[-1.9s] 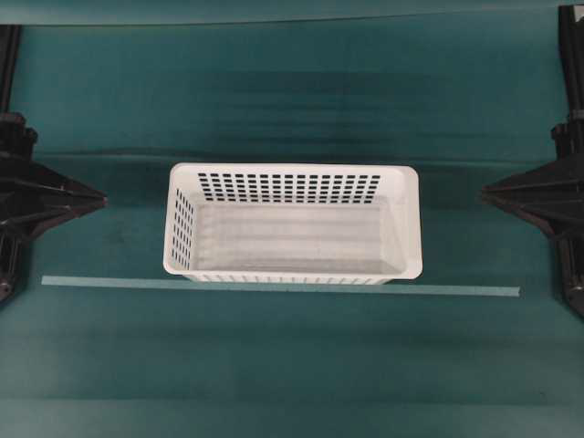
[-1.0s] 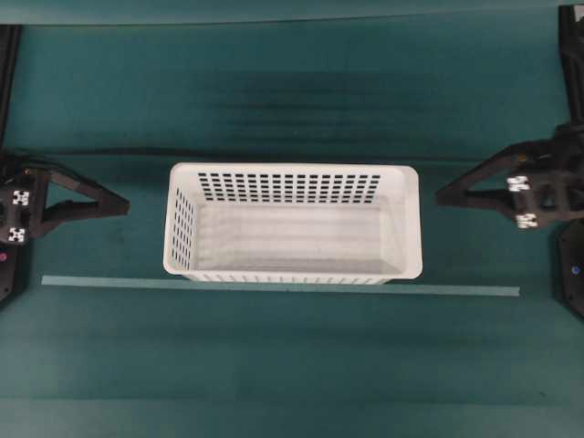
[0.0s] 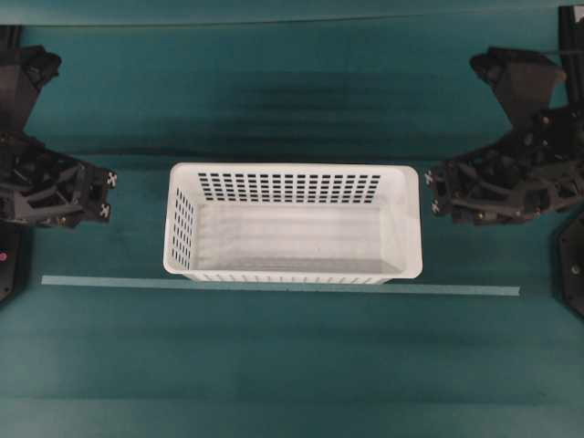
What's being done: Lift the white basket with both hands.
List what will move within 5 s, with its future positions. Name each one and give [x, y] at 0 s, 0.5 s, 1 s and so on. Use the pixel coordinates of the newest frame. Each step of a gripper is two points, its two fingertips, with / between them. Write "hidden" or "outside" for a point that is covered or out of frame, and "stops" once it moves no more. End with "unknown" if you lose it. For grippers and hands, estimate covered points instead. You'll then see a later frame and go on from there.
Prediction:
white perforated plastic basket: [293, 224] [293, 224] [293, 224] [293, 224] [293, 224] [293, 224] [294, 223] [296, 221] [296, 222] [295, 212] [297, 191]
robot's left gripper: [113, 215]/[113, 215] [148, 209]/[150, 209] [150, 212]/[202, 216] [155, 217]/[210, 220] [158, 227]/[214, 231] [166, 230]/[222, 233] [185, 234]/[206, 235] [200, 235]/[206, 236] [199, 242]/[205, 242] [201, 240]/[207, 240] [184, 218]/[191, 218]
robot's right gripper: [449, 215]/[453, 215] [425, 207]/[442, 205] [386, 210]/[443, 208] [373, 217]/[432, 217] [359, 223]/[416, 222] [360, 227]/[416, 229] [382, 230]/[406, 233] [387, 232]/[400, 234] [385, 231]/[398, 232] [390, 225]/[404, 226] [395, 202]/[411, 203]

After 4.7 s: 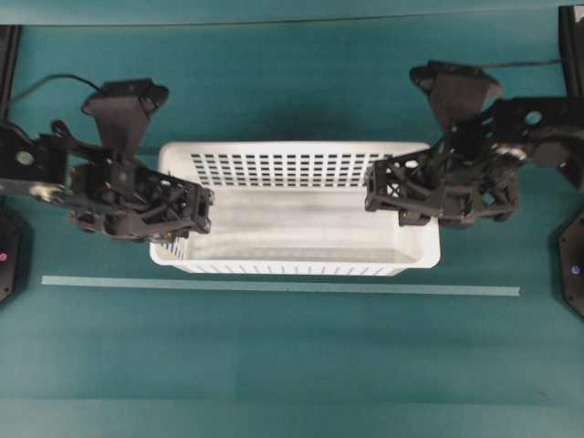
white perforated plastic basket: [295, 208] [298, 178] [301, 149] [305, 127] [311, 116] [313, 114] [314, 118] [299, 153] [297, 181] [294, 194] [294, 202]
robot's left gripper: [196, 232]/[202, 232] [180, 207]/[187, 207] [177, 183]/[183, 182] [163, 155]/[170, 154] [162, 142]/[168, 141] [162, 143]/[168, 142] [160, 141]/[166, 139] [163, 176]/[170, 176] [179, 199]/[185, 199] [188, 204]/[193, 204] [196, 213]/[200, 214]
robot's right gripper: [393, 217]/[408, 218] [405, 189]/[422, 190] [421, 160]/[439, 163] [437, 140]/[455, 143] [453, 133]/[472, 136] [453, 133]/[471, 136] [452, 138]/[471, 140] [422, 166]/[440, 168] [408, 195]/[424, 196] [388, 210]/[403, 209] [386, 218]/[400, 217]

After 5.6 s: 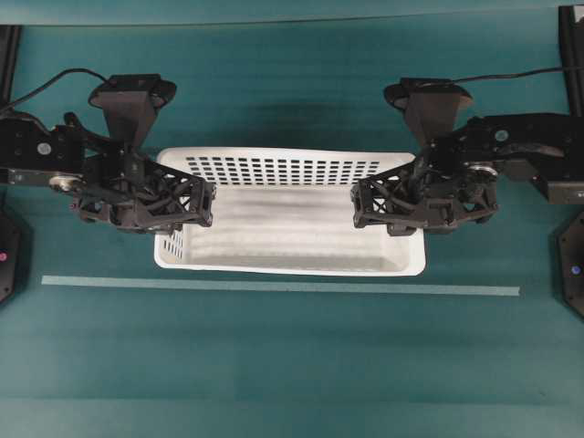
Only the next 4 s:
white perforated plastic basket: [290, 212] [291, 223] [292, 224] [293, 226] [294, 226] [297, 226] stops
robot's left gripper: [194, 222]/[197, 222] [196, 234]/[199, 234] [197, 237]/[199, 238] [200, 237]/[202, 237] [203, 236]/[206, 236] [202, 235]/[220, 237] [189, 232]/[242, 238] [179, 222]/[232, 227] [151, 198]/[196, 198]
robot's right gripper: [377, 226]/[391, 225] [377, 236]/[391, 235] [373, 238]/[386, 237] [375, 241]/[389, 240] [377, 242]/[389, 241] [368, 244]/[399, 242] [355, 238]/[408, 236] [374, 223]/[429, 224] [387, 193]/[440, 198]

